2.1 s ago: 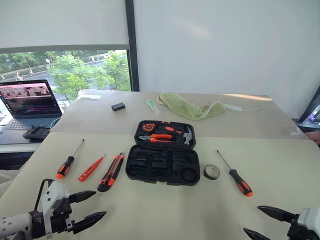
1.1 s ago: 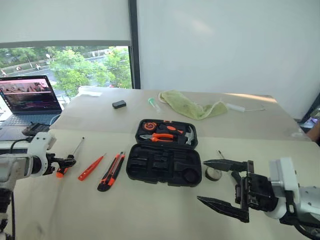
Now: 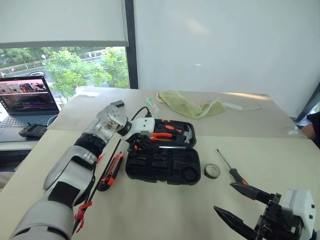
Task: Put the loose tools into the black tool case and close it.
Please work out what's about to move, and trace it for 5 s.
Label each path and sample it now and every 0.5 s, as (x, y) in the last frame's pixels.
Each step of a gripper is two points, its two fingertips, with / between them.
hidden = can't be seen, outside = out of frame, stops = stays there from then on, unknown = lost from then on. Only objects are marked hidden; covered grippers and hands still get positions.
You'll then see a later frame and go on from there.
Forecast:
black tool case: (163, 152) (166, 153) (167, 153) (168, 152) (169, 152) (170, 153) (171, 153) (169, 153) (167, 152) stops
black and orange screwdriver: (156, 146) (155, 149) (156, 149) (157, 149) (159, 148) (161, 149) (162, 151) (160, 151) (157, 150) stops
black and orange screwdriver: (237, 176) (240, 177) (241, 178) (242, 178) (242, 178) (244, 179) (244, 180) (243, 179) (241, 178) (240, 177) (232, 169)
red voltage tester pen: (90, 167) (93, 167) (95, 166) (96, 166) (97, 166) (99, 166) (100, 167) (97, 167) (94, 167) (93, 167) (91, 168)
roll of black tape: (212, 171) (215, 172) (216, 173) (216, 173) (217, 173) (218, 174) (219, 174) (218, 173) (216, 173) stops
left gripper: (158, 145)/(158, 150) (157, 148)/(156, 152) (158, 147)/(158, 151) (159, 145)/(159, 149) (161, 143)/(161, 147) (163, 145)/(163, 148) (164, 147)/(164, 150) (161, 144)/(162, 146) (153, 140)/(157, 150) (150, 160)/(157, 184) (151, 165)/(156, 192)
right gripper: (230, 184)/(214, 206) (238, 184)/(219, 205) (239, 182)/(219, 203) (236, 180)/(217, 201) (234, 177)/(214, 198) (232, 177)/(213, 198) (230, 175)/(212, 197) (228, 170)/(209, 190) (237, 163)/(218, 174) (250, 174)/(235, 180) (236, 172)/(231, 175)

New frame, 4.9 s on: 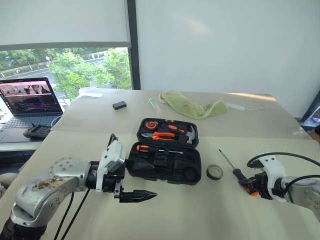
black tool case: (166, 152) (162, 151) (163, 151) (162, 152) (159, 154) (158, 154) (157, 154) (157, 155) (159, 154) (161, 154) (162, 154)
black and orange screwdriver: (156, 150) (153, 149) (154, 149) (152, 150) (150, 150) (149, 151) (149, 151) (149, 151) (151, 151) (153, 151) (154, 150)
black and orange screwdriver: (240, 176) (199, 142) (174, 152) (173, 156) (170, 158) (170, 159) (169, 160) (169, 160) (171, 160) (173, 160) (174, 160)
red voltage tester pen: (92, 167) (88, 169) (90, 167) (88, 168) (86, 168) (86, 169) (86, 170) (86, 170) (89, 169) (90, 167) (115, 162)
left gripper: (154, 167)/(158, 194) (139, 160)/(147, 180) (126, 159)/(135, 180) (126, 159)/(135, 180) (125, 159)/(134, 179) (120, 160)/(130, 179) (116, 161)/(126, 178) (102, 157)/(114, 170) (79, 163)/(96, 169) (86, 169)/(90, 170) (111, 161)/(112, 165)
right gripper: (243, 180)/(238, 182) (206, 142)/(203, 149) (175, 149)/(174, 154) (178, 153)/(176, 158) (177, 155)/(175, 162) (170, 154)/(168, 159) (162, 154)/(161, 157) (163, 152)/(161, 157) (186, 157)/(181, 185) (193, 159)/(186, 187) (206, 166)/(195, 192)

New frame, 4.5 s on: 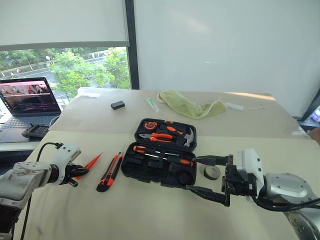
red voltage tester pen: (90, 167) (115, 162) (141, 157) (146, 157) (146, 157) (146, 157) (149, 158) stops
left gripper: (86, 169)/(90, 170) (111, 161)/(112, 165) (136, 154)/(135, 159) (140, 153)/(139, 158) (143, 142)/(141, 152) (154, 143)/(154, 146) (154, 153)/(154, 155) (157, 159)/(157, 161) (121, 141)/(131, 144) (102, 161)/(116, 167) (106, 169)/(117, 175)
right gripper: (193, 159)/(186, 187) (206, 166)/(195, 192) (219, 173)/(205, 197) (222, 173)/(207, 196) (222, 173)/(207, 197) (218, 173)/(204, 196) (219, 173)/(204, 197) (219, 175)/(205, 198) (212, 167)/(200, 193) stops

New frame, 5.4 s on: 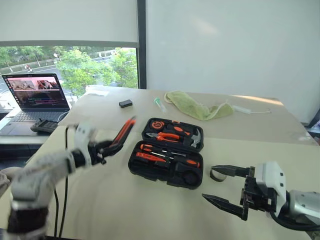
black tool case: (168, 154) (165, 154) (164, 154) (165, 154) (163, 155) (161, 155) (164, 154) (163, 154) (164, 155) (165, 155) (161, 154)
black and orange screwdriver: (160, 150) (157, 151) (156, 151) (157, 151) (156, 152) (153, 152) (155, 151) (156, 151) (156, 151) (157, 151) (153, 151)
red voltage tester pen: (151, 157) (149, 158) (148, 158) (149, 158) (148, 159) (145, 159) (147, 159) (148, 159) (148, 159) (149, 159) (145, 159)
orange and black utility knife: (119, 139) (151, 169) (152, 171) (153, 171) (151, 173) (149, 173) (151, 173) (152, 173) (152, 173) (153, 173) (150, 173)
roll of black tape: (218, 174) (215, 173) (215, 172) (215, 172) (213, 172) (212, 171) (218, 174) (198, 175) (187, 177) (188, 178) (185, 177)
left gripper: (114, 143)/(123, 145) (142, 166)/(141, 173) (143, 169)/(142, 175) (158, 165)/(158, 168) (159, 167)/(160, 169) (152, 170)/(154, 173) (149, 167)/(155, 186) (143, 167)/(149, 190) (140, 163)/(148, 183) (140, 155)/(150, 172) (145, 138)/(147, 148)
right gripper: (211, 167)/(202, 194) (217, 172)/(205, 200) (218, 173)/(205, 200) (220, 172)/(205, 198) (222, 173)/(207, 195) (222, 167)/(208, 184) (220, 169)/(210, 180) (197, 170)/(193, 176) (184, 169)/(181, 176) (179, 163)/(174, 171) (188, 145)/(185, 150)

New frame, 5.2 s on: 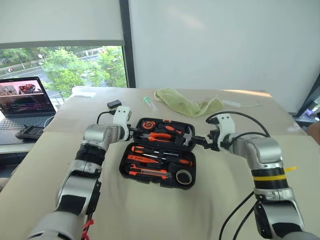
black tool case: (159, 154) (159, 154) (166, 161) (166, 177) (168, 173) (169, 165) (167, 173) (164, 189) (162, 197) (162, 197) (163, 192)
black and orange screwdriver: (151, 151) (152, 150) (155, 160) (155, 175) (156, 174) (156, 170) (155, 174) hidden hidden hidden hidden
black and orange screwdriver: (171, 160) (171, 160) (178, 167) (179, 185) (180, 182) (179, 179) (178, 185) hidden hidden hidden hidden
red voltage tester pen: (143, 160) (143, 158) (149, 170) (147, 187) (149, 184) (149, 181) (147, 185) (143, 192) hidden hidden hidden
orange and black utility knife: (148, 173) (147, 172) (155, 185) (155, 204) (157, 200) (157, 198) (154, 203) (150, 210) hidden hidden hidden
roll of black tape: (183, 177) (182, 176) (194, 185) (197, 206) (199, 202) (198, 199) (195, 207) (192, 216) hidden hidden hidden
left gripper: (148, 131)/(146, 137) (149, 131)/(145, 138) (146, 140)/(143, 145) (142, 154)/(140, 161) (140, 152)/(138, 160) (134, 144)/(134, 149) (129, 152)/(130, 156) (117, 160)/(120, 167) (112, 171)/(114, 179) (114, 184)/(115, 189) (120, 195)/(120, 198)
right gripper: (193, 136)/(191, 140) (191, 137)/(190, 142) (195, 142)/(193, 148) (198, 156)/(196, 161) (200, 154)/(200, 160) (205, 148)/(204, 152) (209, 161)/(206, 165) (212, 180)/(209, 186) (210, 187)/(208, 193) (205, 184)/(204, 189) (199, 172)/(199, 177)

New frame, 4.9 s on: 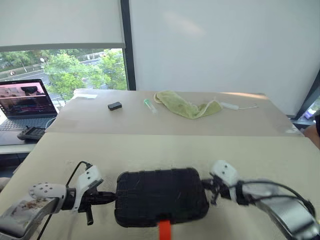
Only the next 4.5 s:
black tool case: (162, 197) (169, 180) (169, 176) (166, 175) stops
left gripper: (116, 194)/(116, 198) (126, 179)/(128, 184) (138, 159)/(142, 172) (162, 164)/(165, 186) (162, 165)/(165, 187) (163, 166)/(165, 188) (162, 167)/(165, 189) (163, 169)/(166, 190) (163, 169)/(166, 189) (136, 162)/(147, 178)
right gripper: (201, 181)/(201, 185) (204, 155)/(202, 162) (211, 167)/(201, 178) (200, 185)/(186, 199) (196, 187)/(184, 198) (191, 190)/(182, 197) (191, 190)/(183, 197) (197, 191)/(190, 200) (185, 188)/(182, 192) (226, 187)/(214, 199)

